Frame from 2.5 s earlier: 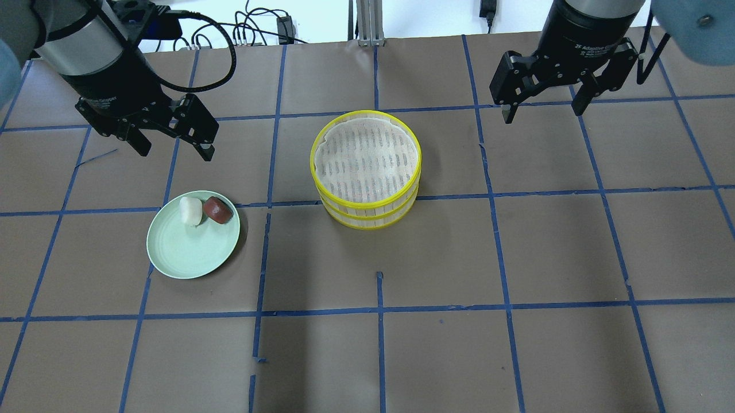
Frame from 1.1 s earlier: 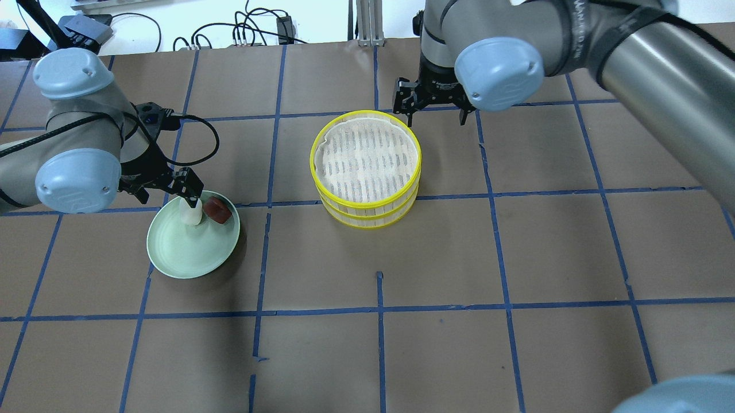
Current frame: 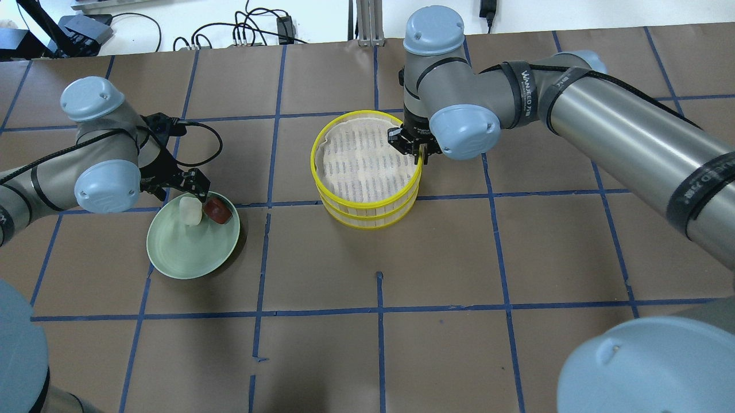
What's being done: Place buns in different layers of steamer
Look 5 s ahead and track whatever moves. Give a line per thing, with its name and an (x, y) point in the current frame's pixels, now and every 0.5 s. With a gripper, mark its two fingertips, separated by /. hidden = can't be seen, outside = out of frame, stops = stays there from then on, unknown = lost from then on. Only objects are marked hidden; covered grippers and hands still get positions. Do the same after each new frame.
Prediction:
white bun: (191, 211) (188, 212) (182, 210) (227, 194) (290, 171) (340, 155) (338, 162) (335, 174) (335, 174) hidden hidden
yellow-rimmed steamer tier: (366, 164) (384, 146) (480, 123) (529, 118) (555, 120) (576, 121) (573, 120) (517, 114) (432, 115) (365, 138) (363, 151)
robot's left gripper: (167, 199)/(203, 200) (162, 204)/(196, 205) (176, 205)/(181, 205) (175, 191)/(176, 191) (234, 161)/(235, 161) (349, 143)/(351, 142) (356, 148)/(376, 140) (267, 145)/(309, 138) (174, 189)/(216, 189) (164, 211)/(202, 210) (181, 211)/(219, 205)
robot's right gripper: (418, 159)/(426, 159) (436, 146)/(440, 146) (537, 116)/(542, 116) (623, 103)/(628, 102) (641, 105)/(646, 104) (641, 107)/(647, 106) (639, 107)/(644, 106) (578, 109)/(583, 109) (464, 122)/(468, 123) (417, 146)/(421, 147) (415, 156)/(419, 156)

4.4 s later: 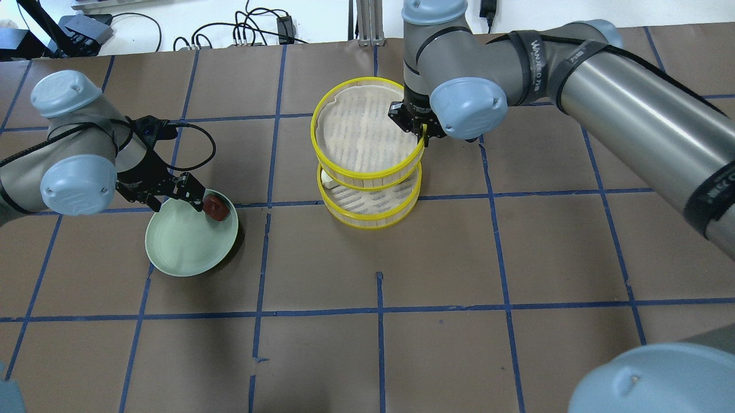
brown bun: (215, 206) (215, 206) (215, 207) (216, 207) (215, 196) (245, 165) (322, 135) (346, 156) (348, 169) stops
yellow-rimmed steamer tier: (369, 133) (362, 148) (365, 160) stops
robot's left gripper: (161, 209)/(200, 208) (174, 212)/(213, 206) (193, 212)/(228, 204) (206, 210)/(222, 207) (208, 190)/(211, 189) (233, 157)/(236, 156) (317, 136)/(320, 134) (356, 128)/(368, 118) (331, 131)/(365, 109) (254, 142)/(299, 129) (165, 176)/(222, 171)
robot's right gripper: (422, 141)/(426, 142) (414, 153)/(418, 154) (418, 164)/(421, 164) (419, 167)/(423, 167) (418, 169)/(425, 170) (424, 142)/(465, 146) (493, 120)/(551, 123) (507, 119)/(569, 121) (509, 117)/(571, 119) (509, 110)/(572, 112) (508, 109)/(572, 110)

